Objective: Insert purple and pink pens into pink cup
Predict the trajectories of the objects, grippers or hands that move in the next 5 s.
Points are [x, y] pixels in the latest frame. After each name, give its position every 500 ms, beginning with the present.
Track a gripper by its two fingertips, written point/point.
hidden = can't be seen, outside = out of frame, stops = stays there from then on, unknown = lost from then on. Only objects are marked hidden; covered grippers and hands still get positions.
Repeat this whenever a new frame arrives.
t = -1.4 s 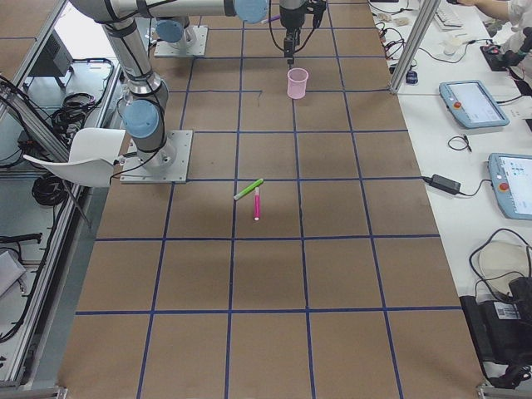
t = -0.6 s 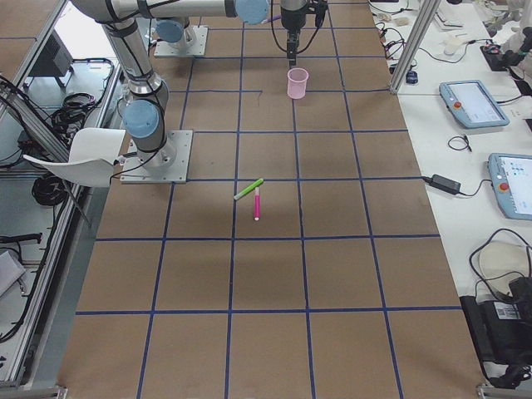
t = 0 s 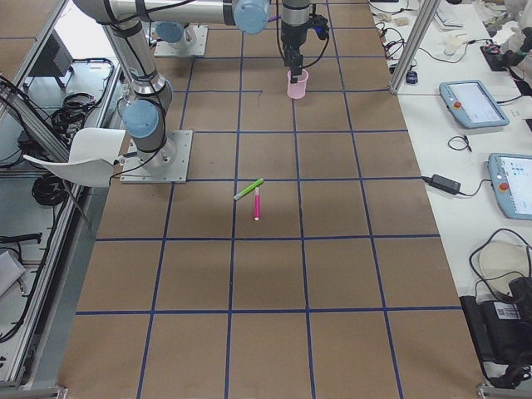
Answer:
pink pen: [257, 204] [257, 204] [257, 204] [257, 204] [257, 204] [257, 204] [259, 203] [262, 203] [264, 202] [281, 177] [295, 135]
robot's right gripper: [288, 66]/[294, 82] [277, 101]/[293, 118] [264, 150]/[288, 163] [252, 188]/[276, 194] [245, 199]/[269, 198] [249, 212]/[272, 209] [251, 214]/[271, 211] [260, 212]/[266, 211] [264, 209]/[269, 208] [280, 184]/[286, 183] [302, 135]/[307, 133]

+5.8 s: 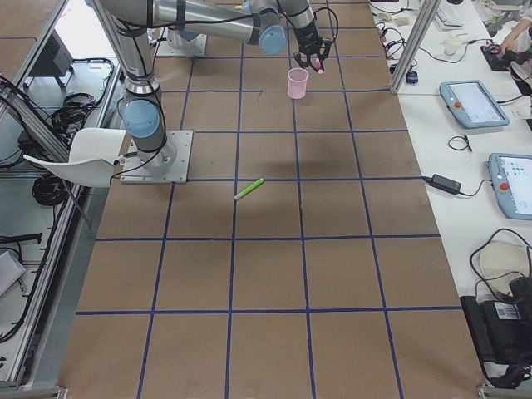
pink pen: [318, 65] [302, 68] [299, 74] [298, 80] stops
robot's left gripper: outside/[290, 3] [278, 1]/[285, 9] [272, 8]/[279, 16] [274, 14]/[281, 21] [276, 17]/[280, 22] [280, 15]/[282, 17] [295, 3]/[297, 5] [313, 1]/[314, 3] [322, 8]/[323, 11] [322, 25]/[324, 27] [319, 40]/[321, 42]
robot's right gripper: [317, 72]/[322, 70] [306, 70]/[310, 67] [299, 74]/[304, 71] [295, 76]/[304, 71] [294, 73]/[311, 64] [302, 69]/[323, 63] [292, 66]/[316, 64] [284, 59]/[303, 64] [282, 52]/[293, 64] [284, 48]/[286, 62] [284, 49]/[285, 64]

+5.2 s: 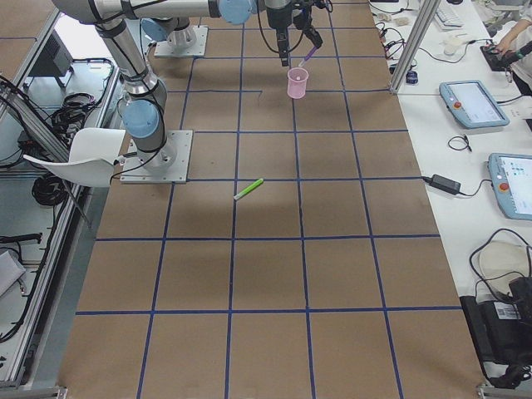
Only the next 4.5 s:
purple pen: [308, 57] [306, 63] [304, 68] [302, 71] [300, 74] stops
robot's left gripper: [318, 47]/[320, 49] [316, 54]/[318, 57] [313, 57]/[315, 59] [312, 58]/[314, 60] [310, 55]/[316, 61] [310, 49]/[318, 57] [309, 35]/[317, 43] [306, 9]/[308, 18] outside/[292, 2] outside
robot's right gripper: [285, 50]/[285, 65] [287, 51]/[287, 67] [289, 47]/[290, 64] [289, 47]/[290, 64] [289, 48]/[290, 64] [289, 48]/[290, 64] [289, 48]/[290, 65] [289, 49]/[290, 65] [297, 49]/[298, 65] [297, 49]/[298, 65]

